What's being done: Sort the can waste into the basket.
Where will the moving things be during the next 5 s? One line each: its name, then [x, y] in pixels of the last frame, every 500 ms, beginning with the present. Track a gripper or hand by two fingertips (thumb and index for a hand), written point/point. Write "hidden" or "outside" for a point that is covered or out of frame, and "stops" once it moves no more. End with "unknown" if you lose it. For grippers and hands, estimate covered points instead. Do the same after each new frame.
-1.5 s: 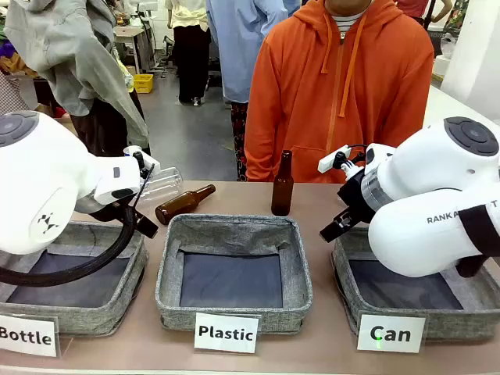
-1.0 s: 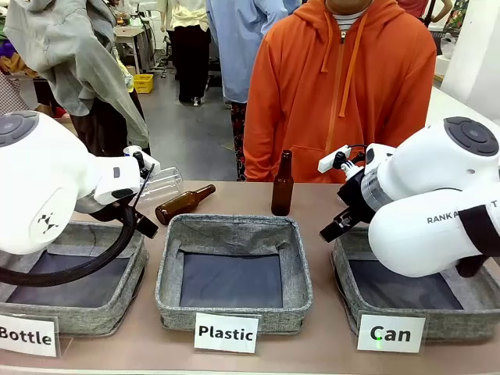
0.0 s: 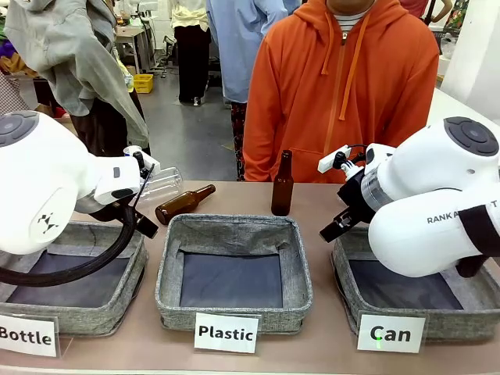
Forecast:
brown glass bottle: [183, 204] [183, 204] [183, 204] [183, 204] [183, 204] [183, 204] [183, 204] [183, 204] [172, 193] [142, 194] [109, 233]
human hand: outside outside outside outside outside [230, 168]/[217, 168] [200, 203]/[172, 196] [193, 211]/[167, 198] [185, 201]/[156, 187] [159, 201]/[124, 187] [129, 239]/[89, 231]
robot's left gripper: [151, 234]/[124, 216] [161, 221]/[133, 203] [106, 180]/[93, 177] outside outside outside outside outside outside outside outside
robot's right gripper: [346, 217]/[320, 236] [349, 213]/[321, 231] [387, 185]/[364, 174] [494, 201]/outside outside outside outside/[474, 177] outside outside outside/[498, 184] outside/[464, 174]

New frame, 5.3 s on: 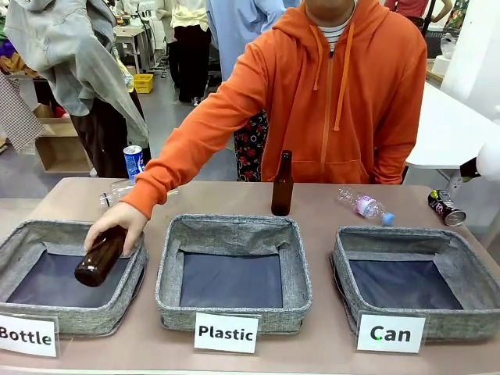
brown glass bottle: [103, 253] [102, 272] [100, 270] [101, 268] stops
black drink can: [446, 208] [446, 208] [446, 208] [446, 208] [446, 208] [446, 208] [447, 208] [453, 203] [473, 179] [485, 161] [458, 205]
human hand: [125, 255]/[86, 250] [120, 262]/[77, 259] [162, 203]/[140, 203] [215, 153]/[211, 156] outside outside outside outside outside [291, 156]/[275, 167] [294, 182]/[278, 190]
robot's right gripper: outside/[462, 178] [493, 180]/[455, 179] [481, 186]/[445, 184] [472, 195]/[437, 193] [467, 204]/[433, 201] [460, 211]/[432, 209] [448, 213]/[441, 212] [450, 212]/[437, 212] [458, 200]/[445, 200] [489, 162]/[474, 165] [453, 194]/[447, 202]

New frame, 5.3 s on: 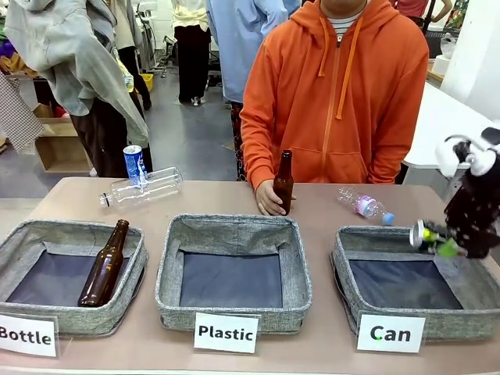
brown glass bottle: [283, 186] [266, 172] [216, 142] [165, 182] [114, 221] [82, 255] [80, 277] stops
black drink can: [439, 239] [439, 255] [429, 296] stops
human hand: [295, 198]/[282, 202] [279, 185]/[265, 187] [232, 162]/[209, 156] [185, 191]/[157, 184] [138, 219]/[106, 212] [107, 233]/[76, 228] [117, 215]/[96, 214] [198, 152]/[191, 154] outside outside outside
robot's left gripper: outside outside outside outside outside outside outside outside outside outside outside/[1, 201]
robot's right gripper: [435, 239]/[439, 251] [438, 242]/[448, 261] [437, 229]/[449, 257] [454, 216]/[445, 221] [487, 206]/[491, 171] [487, 200]/[497, 159] stops

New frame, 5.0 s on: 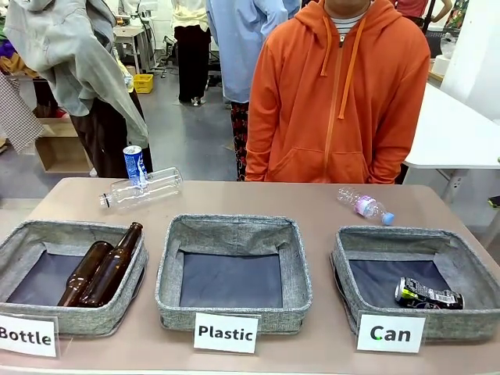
small plastic bottle with blue cap: [365, 205] [365, 205] [365, 205] [365, 205] [365, 205] [366, 205] [360, 198] [323, 191] [263, 196] [213, 239] [214, 271]
human hand: outside outside outside [316, 147]/[319, 155] [364, 180]/[365, 200] [373, 193]/[375, 206] [368, 192]/[369, 199] [335, 185]/[326, 192] [279, 194]/[259, 196] [231, 228]/[194, 223] [227, 212]/[192, 214]
robot's left gripper: outside/[1, 201] [76, 147]/[68, 165] [81, 150]/[64, 158] [85, 148]/[70, 156] [105, 147]/[98, 146] [110, 164]/[107, 154] [122, 165]/[117, 152] [130, 171]/[127, 157] [133, 178]/[133, 164] [143, 176]/[145, 164] [149, 173]/[149, 170]

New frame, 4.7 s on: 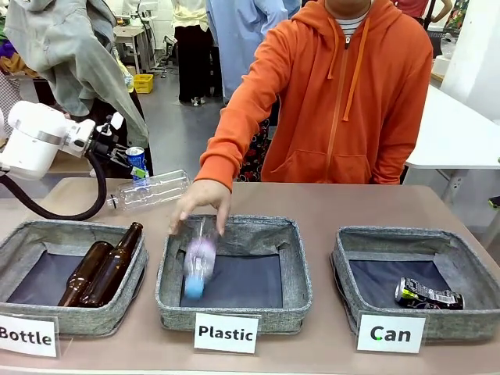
blue drink can: [138, 169] [137, 168] [95, 176] [52, 184] [22, 190] [44, 191] [163, 173] [367, 234] [395, 241] [417, 240] [433, 237]
small plastic bottle with blue cap: [201, 256] [223, 281] [237, 282] [251, 282] [262, 283] stops
human hand: [221, 234]/[175, 230] [230, 198]/[204, 202] outside outside outside outside outside outside [162, 178]/[128, 166] [157, 187]/[129, 173] [153, 193]/[129, 179]
robot's left gripper: [147, 174]/[148, 167] [147, 174]/[148, 168] [136, 156]/[137, 151] [57, 143]/[62, 142] [37, 211]/[43, 207] [43, 207]/[52, 202] [163, 201]/[175, 187] [374, 262]/[377, 245] [399, 266]/[401, 251] [419, 262]/[417, 246] [450, 260]/[440, 240]
robot's right gripper: [490, 203]/[498, 163] [490, 203]/[498, 163] [490, 203]/[498, 163] [491, 203]/[498, 163] [491, 203]/[498, 163] [498, 201]/outside outside outside outside outside outside

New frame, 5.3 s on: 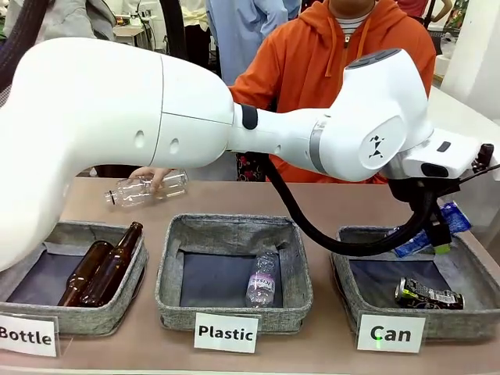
blue drink can: [429, 230] [391, 291] stops
large clear plastic bottle: [148, 187] [152, 170] [175, 173] [204, 219] [215, 264] [216, 273] stops
human hand: [153, 192]/[129, 178] [165, 177]/[146, 182] [190, 161]/[177, 188] [213, 205]/[179, 207] [219, 221]/[175, 226] [238, 165]/[221, 175] [256, 144]/[251, 152] outside outside outside outside
robot's left gripper: [448, 255]/[433, 225] [451, 254]/[434, 219] [445, 243]/[428, 208] [396, 216]/[379, 182] [411, 225]/[395, 191] [414, 209]/[393, 178] [336, 104]/[299, 110] [141, 156]/[129, 175] [35, 169]/[48, 194] [62, 173]/[66, 197] [60, 173]/[64, 197]
robot's right gripper: outside outside outside outside outside outside [489, 180]/[494, 135] [404, 157]/[427, 108] [395, 190]/[398, 153] [390, 188]/[399, 147] [390, 188]/[399, 148]

